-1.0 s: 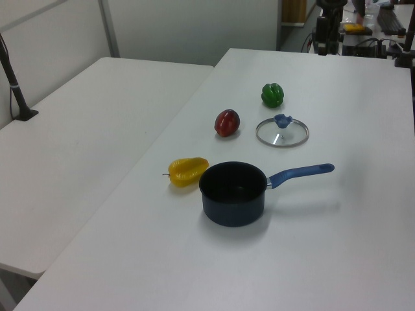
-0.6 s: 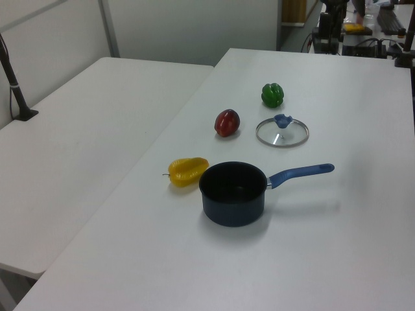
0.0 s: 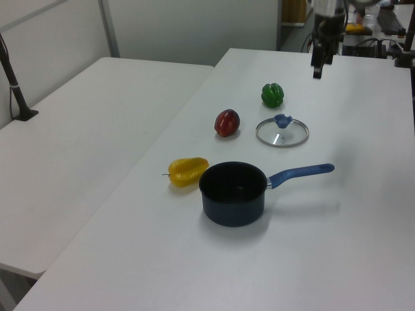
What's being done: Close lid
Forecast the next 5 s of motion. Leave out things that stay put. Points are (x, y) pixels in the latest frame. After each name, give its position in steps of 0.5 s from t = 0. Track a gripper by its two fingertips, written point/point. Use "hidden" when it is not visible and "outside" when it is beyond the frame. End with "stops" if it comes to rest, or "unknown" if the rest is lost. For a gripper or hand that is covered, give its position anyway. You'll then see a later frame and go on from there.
glass lid with blue knob: (282, 131) (282, 131) (282, 131) (282, 131) (282, 130) (282, 130) (282, 129) (274, 125) (258, 131) (248, 145) (243, 164)
gripper: (328, 65)/(317, 78) (313, 98)/(303, 111) (294, 111)/(284, 124) (290, 114)/(281, 126) (286, 114)/(279, 124) (286, 116)/(279, 124) (286, 116)/(279, 124) (278, 108)/(270, 115) (261, 114)/(253, 123) (249, 127)/(241, 138) (244, 145)/(237, 157)

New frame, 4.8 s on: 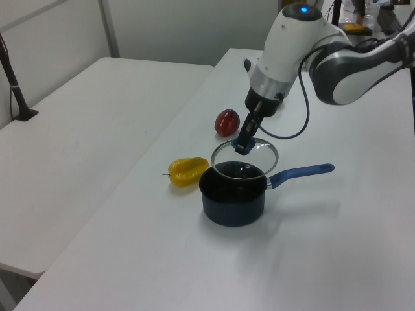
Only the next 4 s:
glass lid with blue knob: (244, 158) (242, 172) (232, 174) (232, 176) (233, 180) stops
gripper: (246, 138)/(239, 151) (244, 152)/(236, 165) (234, 154)/(225, 165) (235, 156)/(227, 169) (236, 160)/(228, 173) (237, 161)/(229, 174) (240, 148)/(227, 167) (268, 96)/(256, 113) (312, 56)/(304, 70)

